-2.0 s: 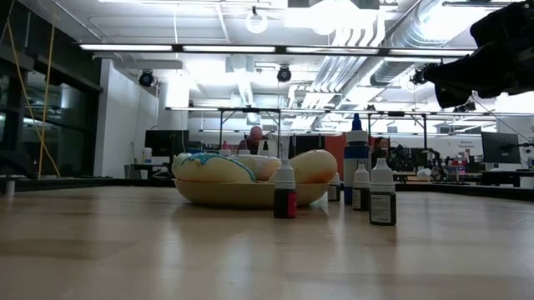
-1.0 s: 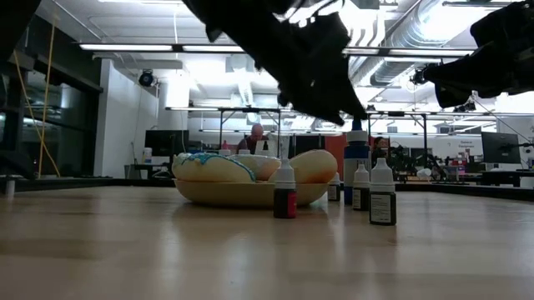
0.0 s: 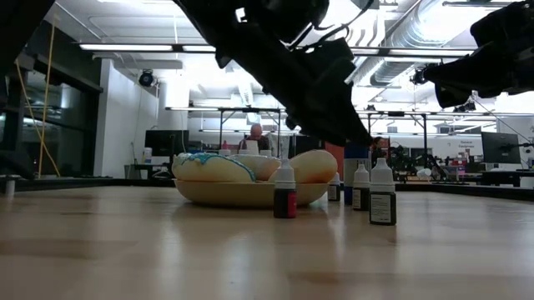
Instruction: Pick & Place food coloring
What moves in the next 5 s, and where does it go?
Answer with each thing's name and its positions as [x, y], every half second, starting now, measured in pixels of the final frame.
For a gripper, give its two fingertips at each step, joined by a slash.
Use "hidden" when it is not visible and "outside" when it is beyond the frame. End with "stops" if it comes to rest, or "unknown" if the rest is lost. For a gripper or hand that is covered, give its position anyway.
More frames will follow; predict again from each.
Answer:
tall blue-capped squeeze bottle: [356, 163] [356, 163] [356, 163] [364, 155] [387, 95] [334, 67] [278, 60] [284, 91] [291, 122] [290, 142] [287, 156]
robot's left gripper: [353, 148]/[370, 145] [356, 143]/[374, 140] [356, 145]/[367, 143] [363, 140]/[370, 138] [389, 83]/[398, 77] [331, 43]/[340, 35] [264, 44]/[273, 40] [265, 77]/[274, 75] [285, 99]/[294, 98] [284, 133]/[293, 134] [284, 145]/[292, 146]

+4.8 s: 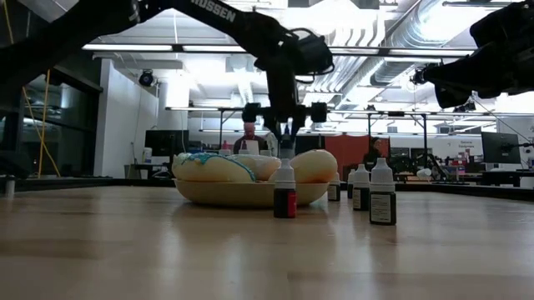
tall blue-capped squeeze bottle: [287, 151] [288, 162] stops
robot's left gripper: [284, 138]/[292, 138] [286, 151]/[294, 151] [283, 150]/[291, 151] [282, 154]/[297, 155] [283, 150]/[301, 151] [288, 123]/[306, 125] [284, 77]/[300, 76] [292, 37]/[300, 29] [299, 73]/[304, 64] [302, 120]/[298, 115] [304, 153]/[299, 150]

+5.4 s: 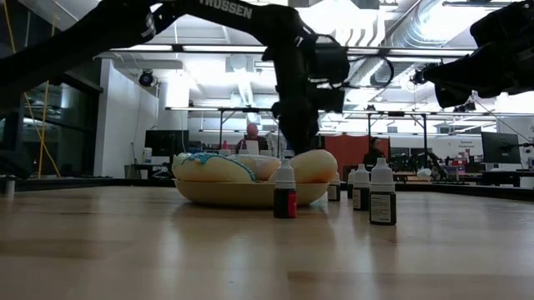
small white-capped dropper bottle: hidden hidden hidden hidden hidden hidden hidden [298, 158] [283, 144] [275, 142] [266, 137]
robot's left gripper: [309, 166]/[305, 166] [304, 178]/[300, 177] [309, 176]/[305, 175] [308, 176]/[305, 176] [306, 180]/[304, 180] [306, 180]/[303, 180] [305, 180]/[304, 180] [300, 162]/[300, 162] [282, 137]/[284, 136] [274, 135]/[276, 135] [265, 129]/[267, 129]

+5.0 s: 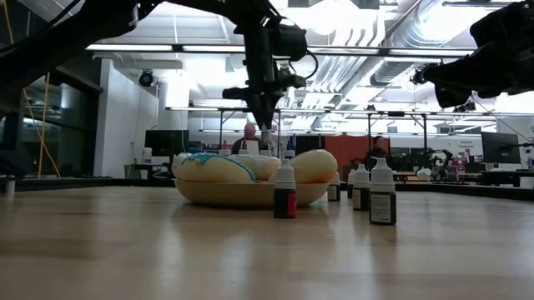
small white-capped dropper bottle: [266, 137] [259, 156] hidden hidden hidden hidden hidden hidden hidden hidden hidden
robot's left gripper: [265, 129]/[267, 129] [258, 150]/[260, 150] [256, 166]/[258, 166] [255, 171]/[258, 171] [256, 171]/[258, 171] [254, 171]/[260, 172] [253, 171]/[261, 171] [262, 154]/[280, 153] [279, 126]/[294, 121] [293, 120]/[308, 111] [312, 135]/[324, 128]

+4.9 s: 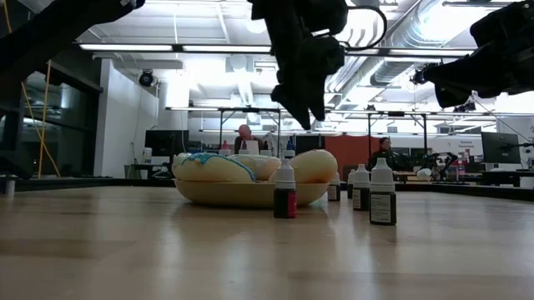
robot's left gripper: [307, 129]/[319, 121] [320, 150]/[332, 145] [327, 162]/[339, 159] [324, 168]/[336, 166] [324, 181]/[334, 181] [330, 180]/[338, 180] [334, 179]/[334, 179] [333, 179]/[334, 179] [332, 180]/[337, 180] stops

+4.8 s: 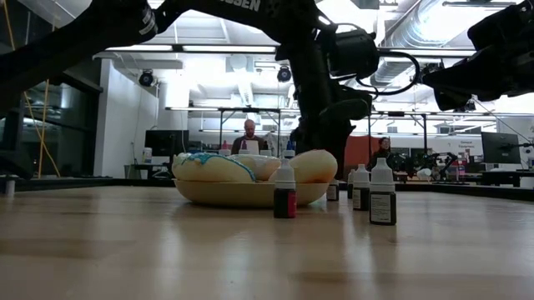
small white-capped dropper bottle: [333, 187] [333, 187] [332, 187] [333, 176] [327, 157] [305, 146] [284, 148] [275, 155] hidden hidden hidden
robot's left gripper: [330, 180]/[338, 180] [329, 184]/[337, 185] [335, 183]/[336, 183] [335, 172]/[336, 172] [337, 152]/[338, 152] [306, 140]/[307, 139] [285, 137]/[287, 137] [279, 155]/[281, 155] [273, 167]/[275, 167] [269, 171]/[271, 171] [264, 177]/[269, 177]

